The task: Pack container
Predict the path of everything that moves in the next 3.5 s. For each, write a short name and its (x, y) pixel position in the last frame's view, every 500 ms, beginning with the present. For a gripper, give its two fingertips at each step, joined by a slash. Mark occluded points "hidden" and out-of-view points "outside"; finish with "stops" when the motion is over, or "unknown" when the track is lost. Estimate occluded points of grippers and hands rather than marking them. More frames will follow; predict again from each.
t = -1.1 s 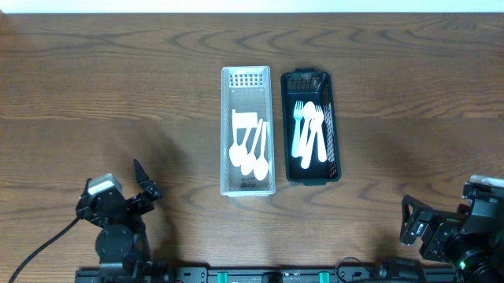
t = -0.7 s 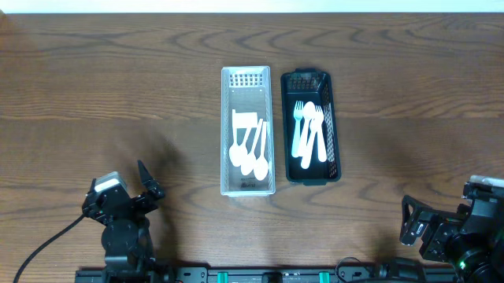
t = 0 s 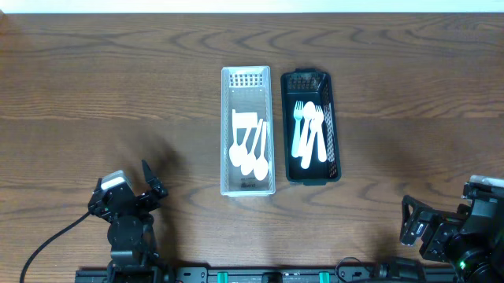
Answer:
robot's right gripper: (405, 198)/(458, 208) (405, 198)/(458, 208) (417, 158)/(473, 167) (388, 154)/(432, 160) (375, 174)/(415, 180) stops

